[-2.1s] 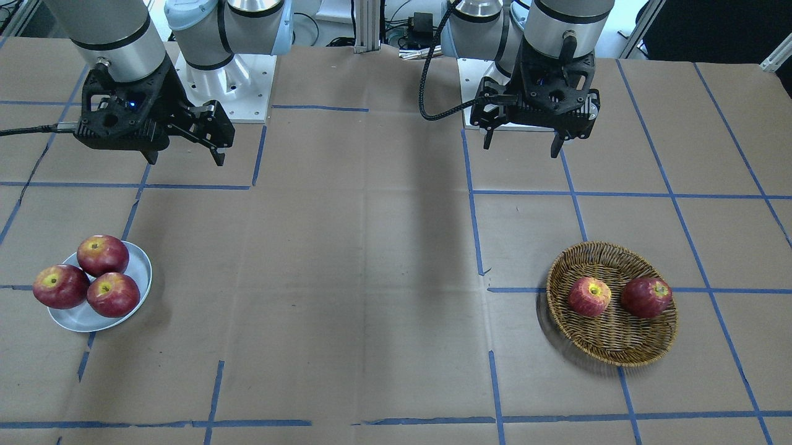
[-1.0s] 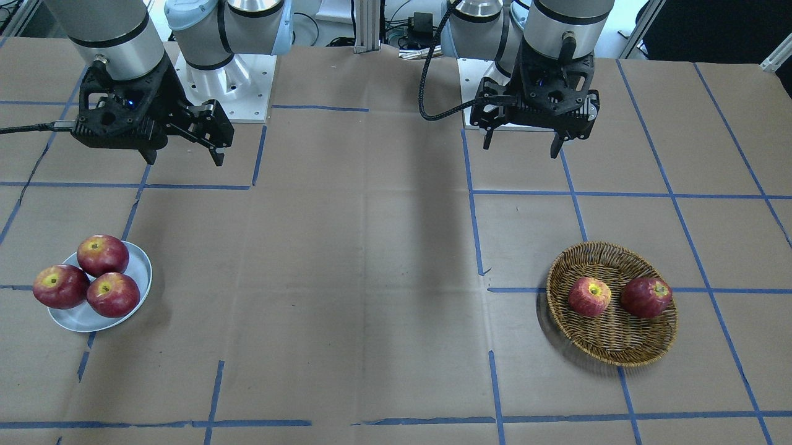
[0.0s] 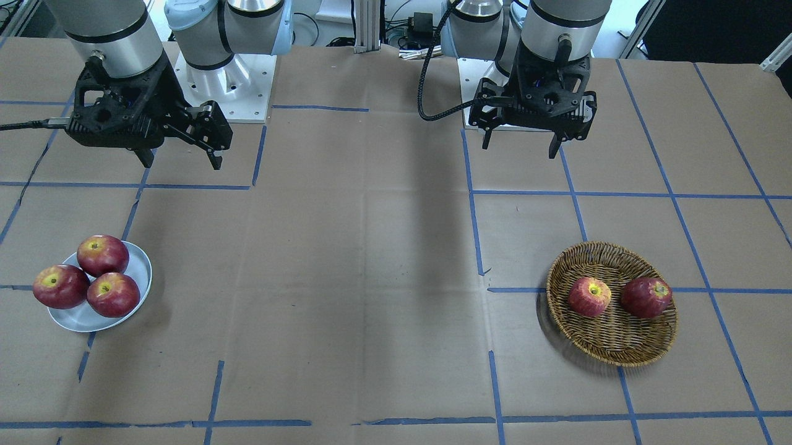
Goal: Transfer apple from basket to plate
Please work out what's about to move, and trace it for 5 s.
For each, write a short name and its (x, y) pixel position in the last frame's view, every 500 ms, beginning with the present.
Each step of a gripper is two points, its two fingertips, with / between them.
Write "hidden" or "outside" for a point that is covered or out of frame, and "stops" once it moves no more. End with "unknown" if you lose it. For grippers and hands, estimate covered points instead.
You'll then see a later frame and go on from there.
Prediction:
red-yellow apple: (589, 297) (589, 297) (589, 297) (589, 297) (589, 297) (589, 297) (590, 299) (590, 300) (537, 297) (482, 293) (434, 291)
robot's left gripper: (547, 155)/(487, 146) (583, 166)/(522, 155) (631, 215)/(572, 202) (643, 278)/(588, 264) (622, 298)/(575, 280) (606, 303)/(563, 283) (604, 305)/(564, 287) (597, 304)/(572, 293) (575, 305)/(546, 297) (465, 289)/(437, 284) (390, 284)/(363, 281)
robot's right gripper: (217, 166)/(155, 164) (219, 188)/(157, 186) (229, 180)/(169, 178) (231, 177)/(170, 174) (231, 180)/(171, 177) (234, 190)/(175, 187) (227, 198)/(165, 195) stops

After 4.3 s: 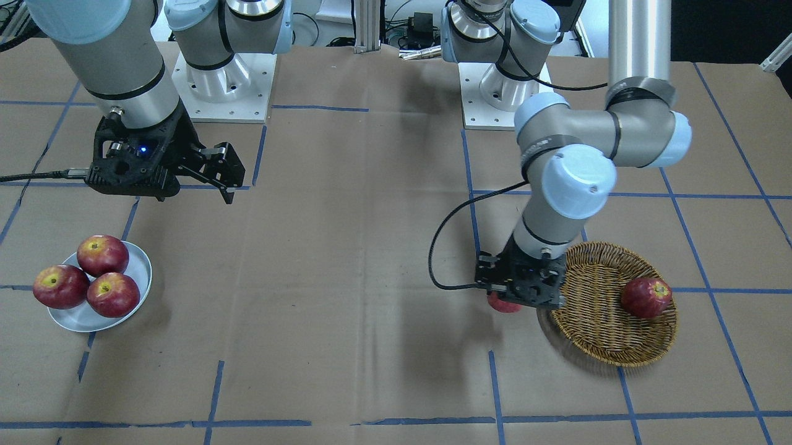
red-yellow apple: (505, 294) (457, 292) (409, 289) (361, 287) (358, 290) stops
robot's left gripper: (521, 298)/(492, 292) (415, 286)/(387, 282) (379, 283)/(352, 280) (372, 287)/(346, 283) (369, 295)/(342, 291) (371, 295)/(344, 291) (383, 293)/(337, 286) (449, 254)/(397, 247) (542, 189)/(485, 183) (571, 149)/(512, 146) (576, 148)/(517, 146)
robot's right gripper: (229, 199)/(168, 196) (228, 199)/(167, 197) (228, 199)/(167, 197) (228, 200)/(168, 197) (227, 199)/(166, 196) (226, 198)/(164, 195) (226, 199)/(165, 197) (226, 202)/(164, 199) (260, 236)/(199, 231) (349, 284)/(293, 278) (371, 302)/(321, 297)

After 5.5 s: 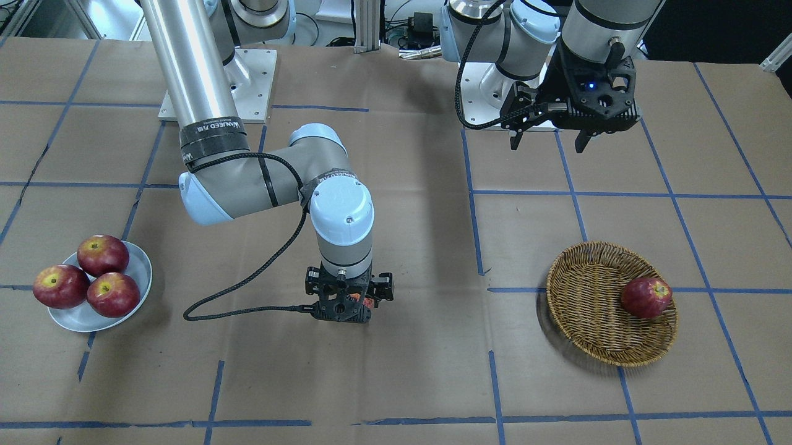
red-yellow apple: (356, 293) (356, 293) (356, 293) hidden hidden hidden (50, 269) (62, 269) (73, 269) stops
robot's right gripper: (373, 301)/(328, 297) (383, 294)/(339, 291) (372, 299)/(343, 297) (359, 307)/(330, 305) (244, 299)/(210, 296) (110, 276)/(73, 279) (80, 276)/(46, 280) (96, 276)/(64, 280) (98, 271)/(67, 275) (93, 269)/(60, 273) (88, 267)/(33, 272)

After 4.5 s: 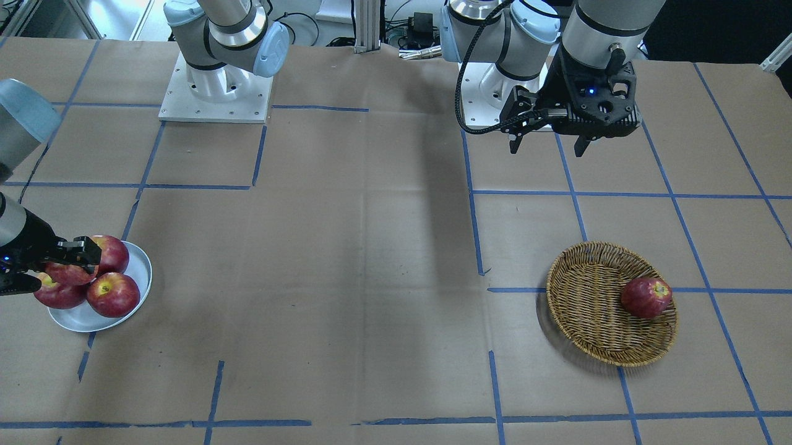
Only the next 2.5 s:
robot's right gripper: (93, 269)/(60, 273) (86, 267)/(31, 271) (94, 248)/(32, 250) (182, 204)/(119, 204) (200, 186)/(135, 186) (200, 186)/(136, 185)

